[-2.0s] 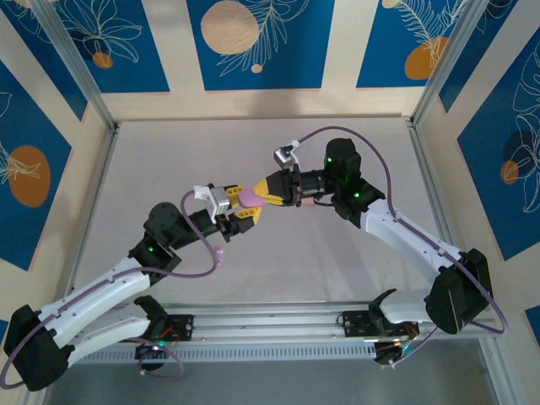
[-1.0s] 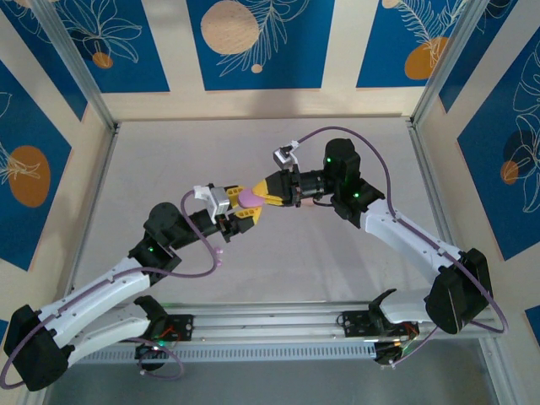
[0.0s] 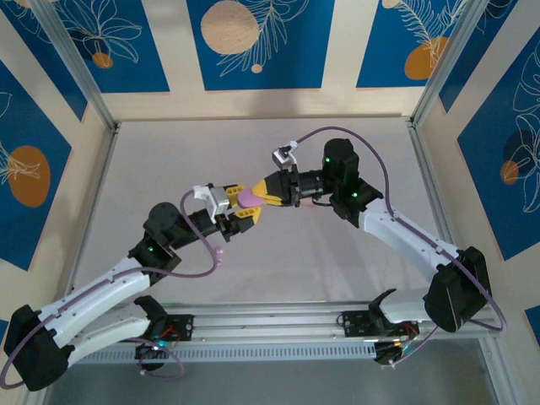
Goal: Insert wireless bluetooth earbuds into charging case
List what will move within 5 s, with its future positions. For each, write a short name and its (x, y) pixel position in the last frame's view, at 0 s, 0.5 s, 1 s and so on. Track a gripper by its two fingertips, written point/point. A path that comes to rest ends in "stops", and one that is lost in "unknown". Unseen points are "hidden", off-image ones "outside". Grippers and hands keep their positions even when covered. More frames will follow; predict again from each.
purple charging case: (251, 198) (252, 200) (254, 202) (255, 203) (257, 203) (259, 203) (253, 198) (231, 189) (221, 187) stops
robot's left gripper: (252, 191)/(260, 205) (253, 193)/(259, 204) (257, 198)/(262, 209) (259, 200)/(264, 210) (260, 200)/(265, 211) (264, 206)/(267, 217) (256, 198)/(261, 209) (236, 190)/(243, 200) (223, 187)/(230, 198) stops
robot's right gripper: (254, 181)/(254, 184) (254, 181)/(255, 185) (269, 191)/(278, 183) (267, 200)/(277, 187) (269, 198)/(279, 187) (267, 183)/(278, 175) (282, 177)/(294, 167) (278, 197)/(285, 198) (222, 228)/(232, 226) (218, 240)/(227, 235) (216, 242)/(224, 236)

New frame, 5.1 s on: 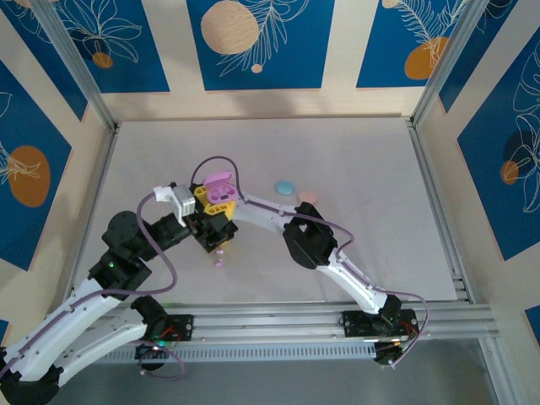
purple charging case: (220, 188) (222, 187) (224, 186) (228, 186) (235, 190) (243, 194) (249, 198) stops
purple earbud: (219, 251) (234, 237) (250, 223) (262, 211) (267, 205) (271, 199) (273, 195) (266, 200) (260, 204) stops
robot's left gripper: (224, 188)/(231, 199) (225, 188)/(233, 199) (227, 188)/(234, 199) (230, 187)/(238, 196) (240, 191)/(248, 200) (250, 197)/(257, 207) stops
robot's right gripper: (215, 242)/(224, 237) (219, 243)/(225, 238) (230, 242)/(234, 240) (268, 195)/(270, 197) (287, 173)/(287, 176) (283, 170)/(282, 174) (269, 177)/(269, 180) (259, 188)/(260, 189) stops

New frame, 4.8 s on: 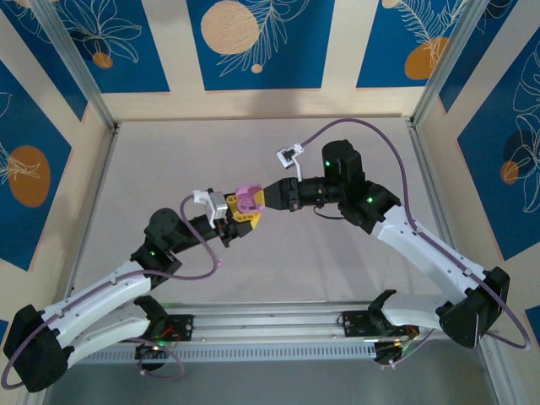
purple charging case: (249, 199) (250, 198) (251, 198) (251, 198) (251, 199) (251, 200) (251, 201) (251, 202) (249, 201) (227, 191) (210, 187)
purple earbud: (256, 205) (257, 204) (257, 204) (256, 204) (257, 203) (257, 204) (257, 204) (258, 205) (256, 204) (235, 193) (219, 189)
robot's left gripper: (254, 200)/(259, 210) (254, 200)/(259, 210) (256, 201)/(261, 210) (255, 201)/(261, 211) (255, 201)/(260, 211) (254, 201)/(260, 211) (254, 201)/(260, 211) (255, 203)/(260, 213) (254, 202)/(260, 212) (233, 191)/(240, 201) (212, 185)/(221, 195)
robot's right gripper: (256, 187)/(260, 186) (258, 185)/(261, 185) (259, 184)/(264, 185) (259, 185)/(266, 186) (263, 183)/(272, 183) (271, 188)/(276, 188) (267, 192)/(270, 192) (267, 191)/(270, 191) (266, 189)/(270, 189) (282, 198)/(289, 198) (221, 242)/(232, 237)

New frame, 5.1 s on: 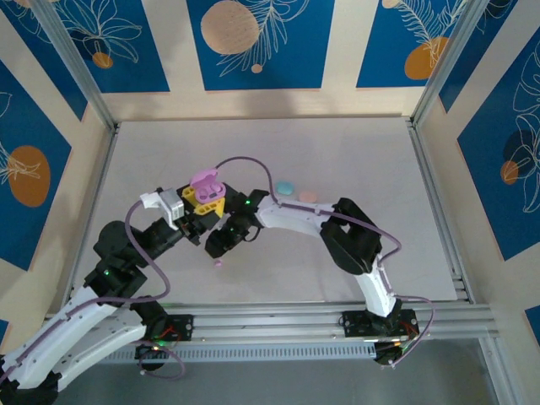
purple charging case: (208, 186) (206, 186) (205, 186) (209, 186) (214, 185) (217, 184) stops
purple earbud: (216, 188) (215, 188) (213, 187) (218, 187) (223, 186) (226, 186) stops
purple earbud: (218, 263) hidden hidden hidden hidden hidden (275, 256) stops
robot's left gripper: (212, 186)/(221, 196) (210, 186)/(219, 196) (211, 186)/(220, 196) (215, 186)/(223, 195) (218, 185)/(226, 195) (221, 185)/(229, 194) stops
robot's right gripper: (214, 246)/(224, 238) (217, 261)/(220, 247) (218, 258)/(219, 245) (221, 251)/(222, 245) (248, 244)/(252, 240) (272, 245)/(278, 242) stops

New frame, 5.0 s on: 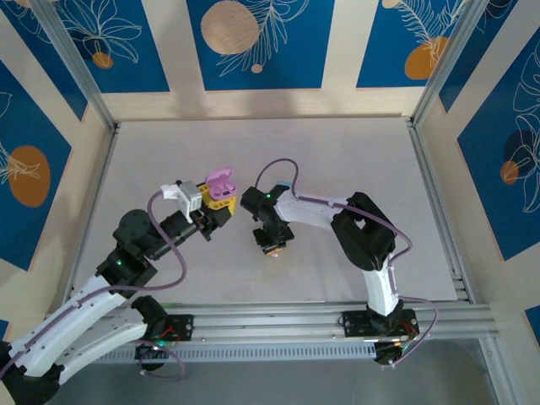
purple charging case: (221, 185) (227, 187) (245, 200) (248, 201) stops
purple earbud: (229, 187) (235, 190) (251, 202) (255, 204) hidden hidden hidden hidden hidden hidden hidden
purple earbud: (275, 254) (273, 229) (270, 209) (255, 206) (250, 207) (246, 207) (244, 208) stops
robot's left gripper: (224, 186)/(232, 195) (230, 189)/(238, 198) (247, 201)/(254, 210) (252, 200)/(258, 210) stops
robot's right gripper: (275, 243)/(278, 242) (273, 216)/(277, 215) (270, 191)/(274, 191) (256, 191)/(259, 191) (250, 190)/(253, 190) (246, 190)/(250, 190) (245, 190)/(249, 190) (244, 189)/(248, 188) (247, 190)/(252, 189) stops

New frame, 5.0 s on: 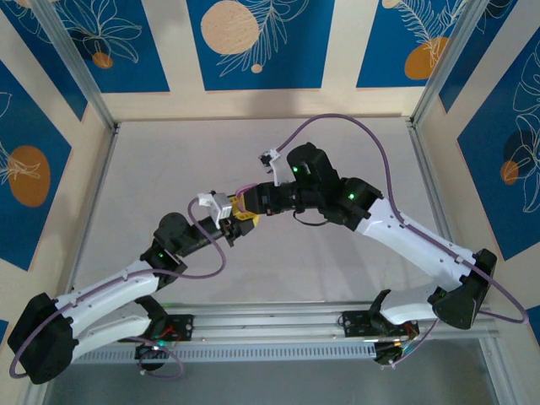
purple charging case: (249, 198) (249, 198) (248, 197) (248, 197) (247, 196) (247, 196) (248, 196) (248, 197) (250, 199) (258, 209) (262, 210)
purple earbud: hidden hidden hidden hidden (253, 200) hidden hidden hidden hidden (265, 213) (269, 214)
purple earbud: (242, 205) (242, 205) (241, 204) (242, 203) (242, 203) (241, 202) (242, 203) (242, 203) (244, 205) (252, 214) (256, 214)
robot's left gripper: (252, 199)/(259, 208) (252, 199)/(259, 208) (252, 199)/(258, 208) (252, 198)/(258, 207) (252, 198)/(258, 206) (251, 197)/(258, 206) (251, 197)/(258, 206) (252, 198)/(258, 207) (252, 199)/(258, 207) (262, 210)/(267, 220) (266, 210)/(270, 221)
robot's right gripper: (246, 189)/(254, 188) (245, 188)/(254, 187) (246, 184)/(256, 183) (250, 185)/(260, 184) (259, 189)/(265, 189) (255, 191)/(261, 191) (254, 191)/(259, 191) (252, 190)/(257, 190) (259, 184)/(267, 183) (287, 172)/(299, 176) (267, 177)/(279, 183)

